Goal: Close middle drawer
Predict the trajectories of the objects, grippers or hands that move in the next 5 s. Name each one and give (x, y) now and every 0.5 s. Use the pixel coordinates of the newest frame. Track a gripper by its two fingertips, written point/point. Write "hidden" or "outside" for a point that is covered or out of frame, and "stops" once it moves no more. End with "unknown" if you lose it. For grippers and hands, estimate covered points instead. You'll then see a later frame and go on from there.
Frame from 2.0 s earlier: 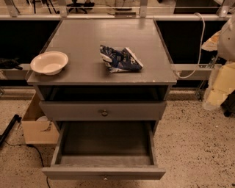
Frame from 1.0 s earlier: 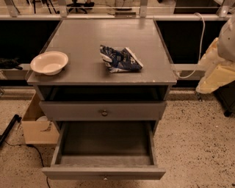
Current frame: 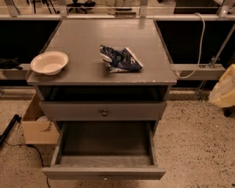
robot gripper: (210, 96)/(210, 101) (209, 117)/(209, 122) (208, 138)/(208, 143) (201, 156)/(202, 161) (183, 170)/(184, 176) (174, 177)/(176, 182) (171, 179)/(173, 185) (162, 184)/(164, 187) (154, 187)/(156, 187) (153, 187)/(156, 187) (155, 187)/(158, 187)

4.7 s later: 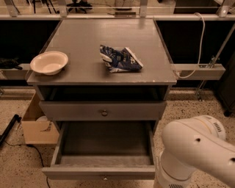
robot gripper: (155, 187)/(158, 187) (156, 187)/(158, 187) (151, 185)/(154, 186) (145, 180)/(147, 184) (143, 178)/(144, 183) (143, 178)/(145, 182) (145, 179)/(146, 184) (143, 181)/(144, 186) (136, 181)/(137, 185) (131, 177)/(131, 180) (129, 176)/(129, 180)

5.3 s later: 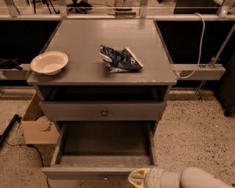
robot gripper: (129, 177)/(129, 180) (134, 174)/(133, 177) (135, 175)/(135, 178) (135, 178)/(135, 181) (133, 180)/(133, 184) (130, 182)/(130, 185) (127, 186)/(127, 187) (128, 186)/(128, 187) stops

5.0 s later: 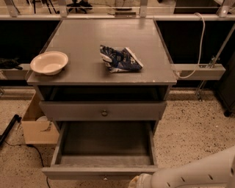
gray drawer with metal knob: (105, 150) (105, 147) (106, 137) (106, 137) (106, 137) (106, 137) (106, 137) (106, 137) (106, 137) (106, 134) (106, 131)
robot gripper: (129, 185)/(129, 187) (130, 172)/(128, 187) (130, 158)/(126, 187) (127, 166)/(124, 185) (127, 167)/(126, 180) (130, 166)/(129, 173) (132, 164)/(132, 167) (131, 164)/(131, 167) (127, 162)/(127, 164) (125, 157)/(125, 159) (125, 151)/(124, 154)

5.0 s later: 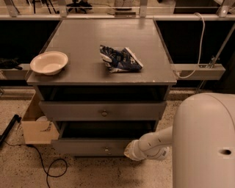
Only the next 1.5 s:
robot gripper: (125, 151)/(124, 154) (124, 150)/(124, 153) (124, 149)/(124, 153) (125, 146)/(123, 159)

